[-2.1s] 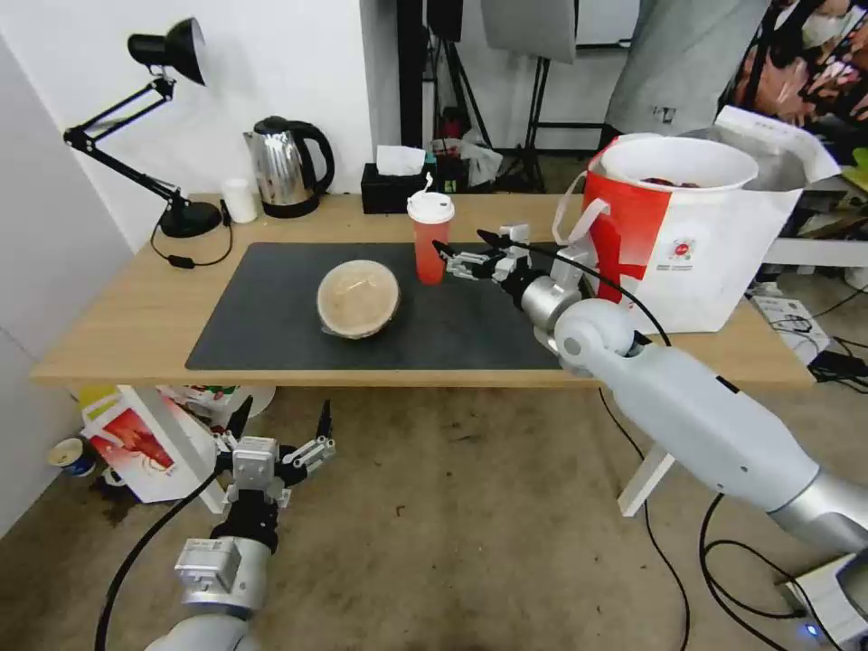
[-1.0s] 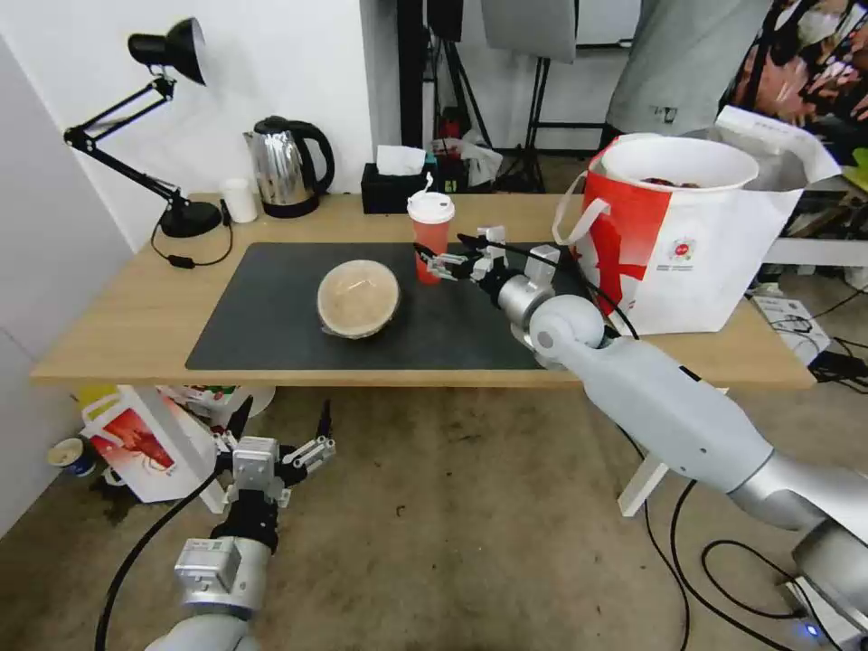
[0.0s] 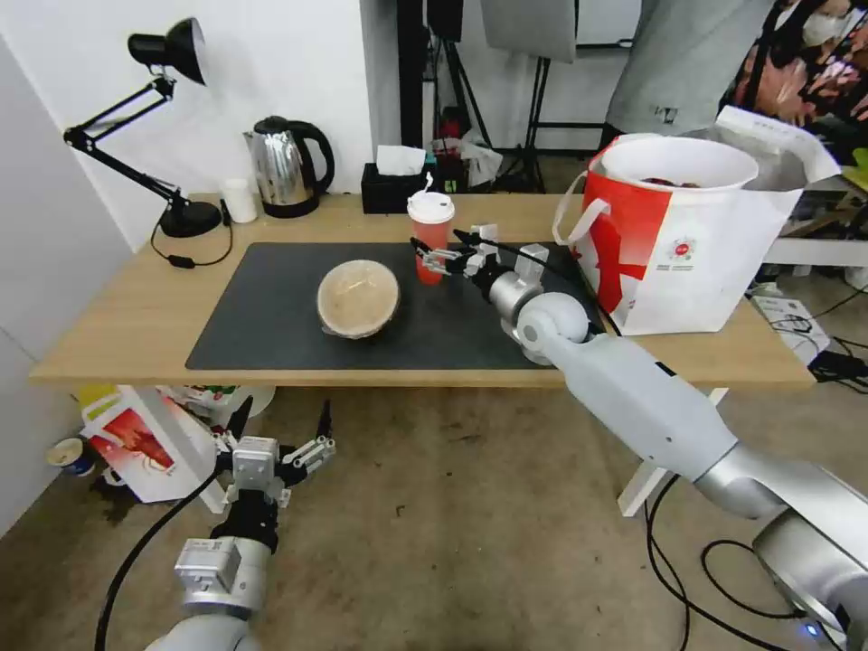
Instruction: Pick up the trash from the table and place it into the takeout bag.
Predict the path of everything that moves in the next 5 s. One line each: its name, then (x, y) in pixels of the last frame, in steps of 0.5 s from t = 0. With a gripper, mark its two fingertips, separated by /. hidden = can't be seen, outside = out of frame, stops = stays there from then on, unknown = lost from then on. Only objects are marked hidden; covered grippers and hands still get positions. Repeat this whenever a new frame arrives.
robot's right gripper: (454, 231)/(412, 238) (455, 228)/(417, 234) (440, 229)/(425, 231) (432, 232)/(432, 232) (439, 237)/(436, 237) (451, 241)/(425, 246) (464, 247)/(423, 256) (466, 244)/(424, 255) (459, 236)/(418, 246) (453, 220)/(412, 229) (451, 228)/(411, 237)

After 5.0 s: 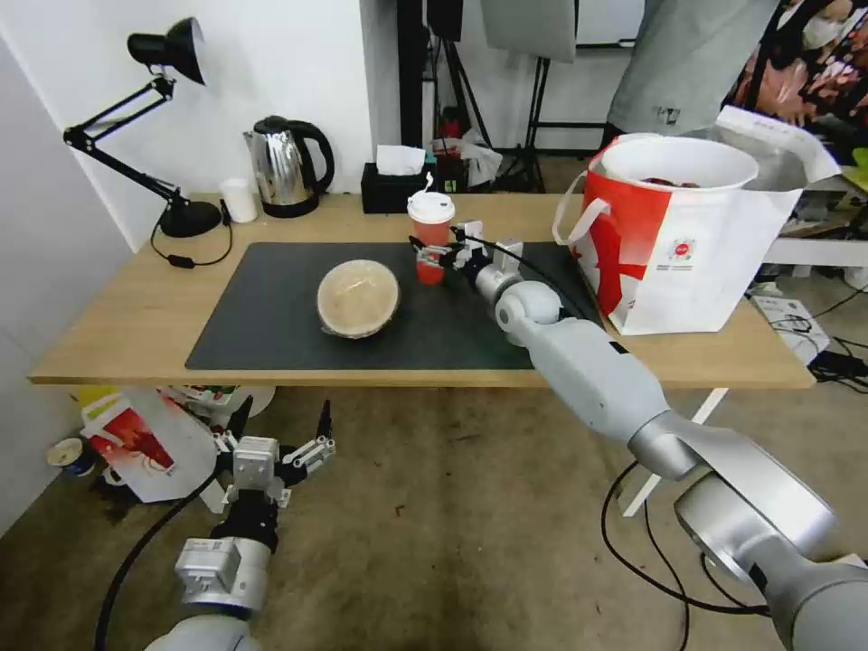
red cup with white lid: (430, 237) (436, 232) (440, 229) (443, 212) (445, 183) (462, 143) (525, 87) (596, 49) (661, 47) (677, 67) (693, 87)
robot's right gripper: (451, 228)/(411, 236) (447, 229)/(422, 235) (443, 230)/(433, 231) (442, 215)/(440, 216) (440, 188)/(439, 189) (458, 148)/(457, 149) (519, 89)/(517, 90) (591, 47)/(589, 48) (663, 44)/(661, 45) (674, 82)/(672, 83) (697, 104)/(695, 105)

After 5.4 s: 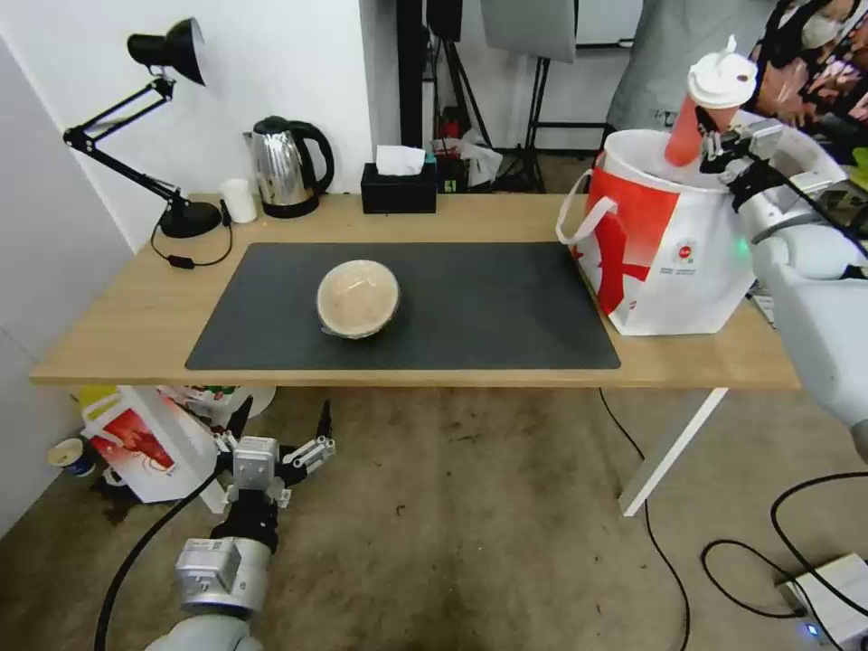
red cup with white lid: (707, 104) (699, 110) (691, 115) (692, 104) (684, 102) (693, 138) (695, 148) (701, 149) (693, 149) (663, 148) (661, 148)
robot's right gripper: (704, 107)/(702, 108) (696, 102)/(682, 107) (747, 62)/(691, 84) (758, 29)/(682, 60) (735, 49)/(662, 82) (735, 93)/(667, 120) (755, 99)/(683, 122) (764, 100)/(697, 104) (705, 155)/(656, 143) (651, 142)/(598, 138) (668, 126)/(606, 134)

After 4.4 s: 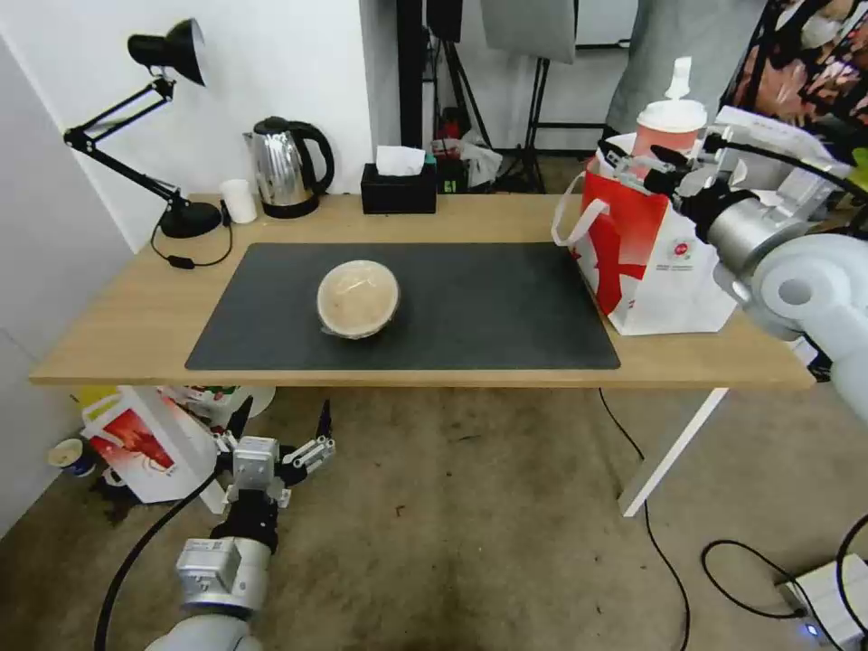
robot's right gripper: (652, 145)/(601, 140) (666, 125)/(604, 133) (632, 144)/(570, 151) (600, 165)/(535, 169) (586, 191)/(520, 195) (603, 235)/(531, 241) (631, 259)/(553, 270) (672, 291)/(588, 300) (641, 330)/(560, 340) (629, 365)/(549, 372) (642, 375)/(559, 379)

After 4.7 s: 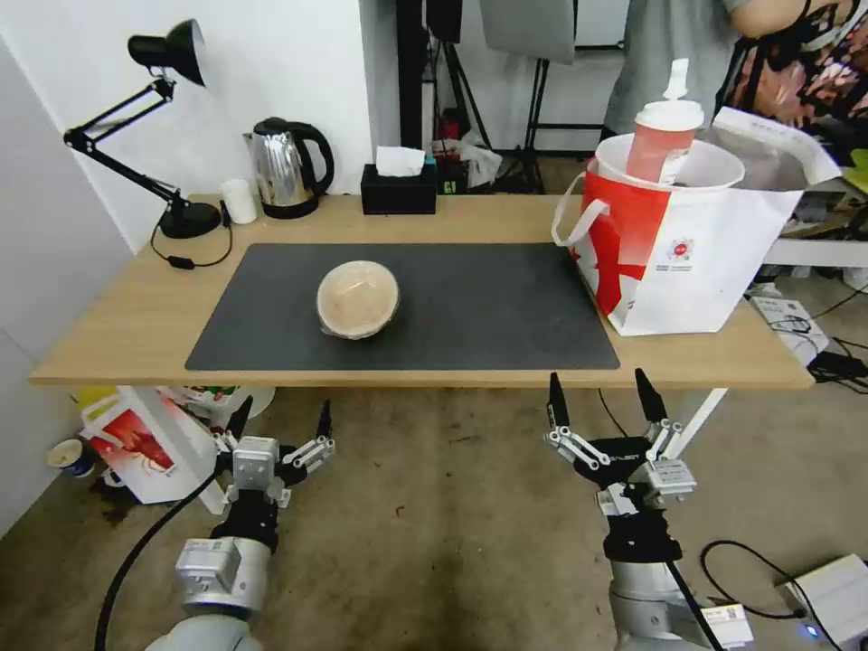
robot's left gripper: (254, 400)/(327, 404) (254, 400)/(327, 404) (254, 400)/(327, 404) (254, 400)/(327, 404) (254, 400)/(327, 404) (254, 400)/(327, 404) (254, 400)/(327, 404) (254, 400)/(327, 404) (221, 381)/(295, 384) (104, 348)/(198, 350) (72, 283)/(182, 302)
robot's right gripper: (636, 370)/(554, 374) (642, 380)/(559, 382) (636, 399)/(557, 402) (631, 395)/(552, 399) stops

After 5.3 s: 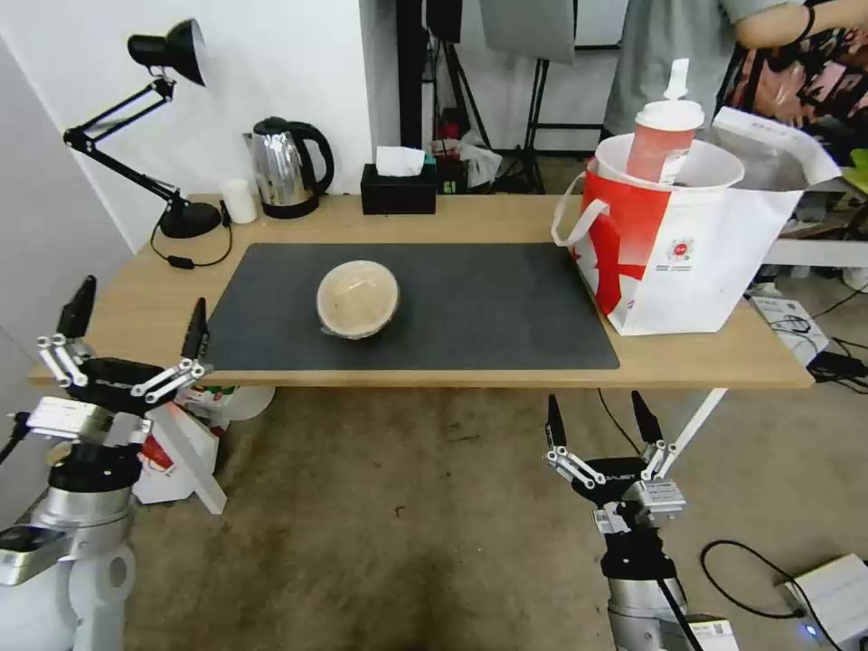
robot's left gripper: (103, 282)/(205, 303) (151, 281)/(244, 309) (163, 260)/(250, 292) (200, 259)/(273, 288) (263, 272)/(322, 299) (300, 277)/(351, 302) (309, 270)/(355, 295) (313, 273)/(355, 290) (312, 292)/(351, 304) (319, 293)/(357, 302) (314, 297)/(352, 309)

